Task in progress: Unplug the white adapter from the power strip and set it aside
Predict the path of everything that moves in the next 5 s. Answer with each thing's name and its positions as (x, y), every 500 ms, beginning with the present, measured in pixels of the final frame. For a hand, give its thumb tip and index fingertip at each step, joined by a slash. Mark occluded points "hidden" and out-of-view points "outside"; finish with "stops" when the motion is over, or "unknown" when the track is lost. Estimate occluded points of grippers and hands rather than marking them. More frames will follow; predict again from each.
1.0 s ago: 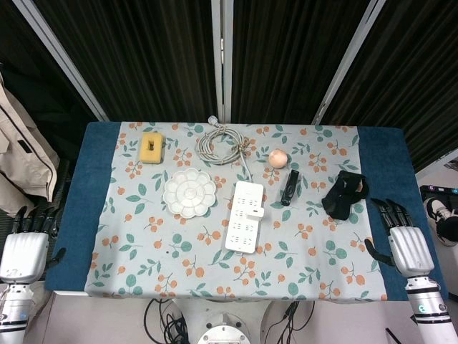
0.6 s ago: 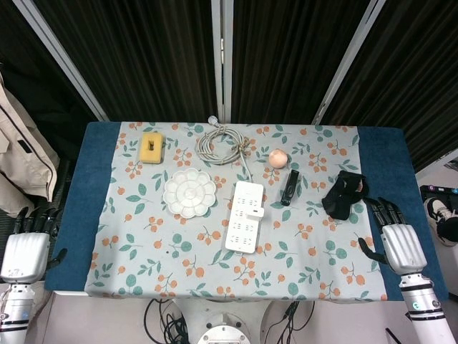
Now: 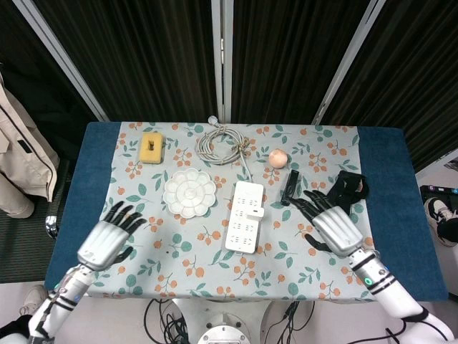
white plug adapter: (255, 214) (255, 214) hidden hidden hidden hidden hidden hidden hidden (340, 257) (340, 257)
left robot hand: (132, 248)/(146, 221) (198, 259)/(220, 239) (211, 261)/(236, 240) (215, 261)/(241, 239) (217, 259)/(241, 238) (217, 258)/(241, 236) (217, 258)/(241, 236) (215, 255)/(239, 232) (200, 236)/(221, 208) (125, 212)/(130, 175) (56, 242)/(46, 201)
right robot hand: (306, 235)/(288, 199) (266, 229)/(242, 194) (259, 229)/(236, 199) (254, 227)/(233, 202) (252, 222)/(242, 209) (252, 219)/(245, 213) (255, 216)/(249, 211) (270, 218)/(266, 213) (289, 229)/(285, 229) (316, 216)/(308, 181) (372, 233)/(376, 193)

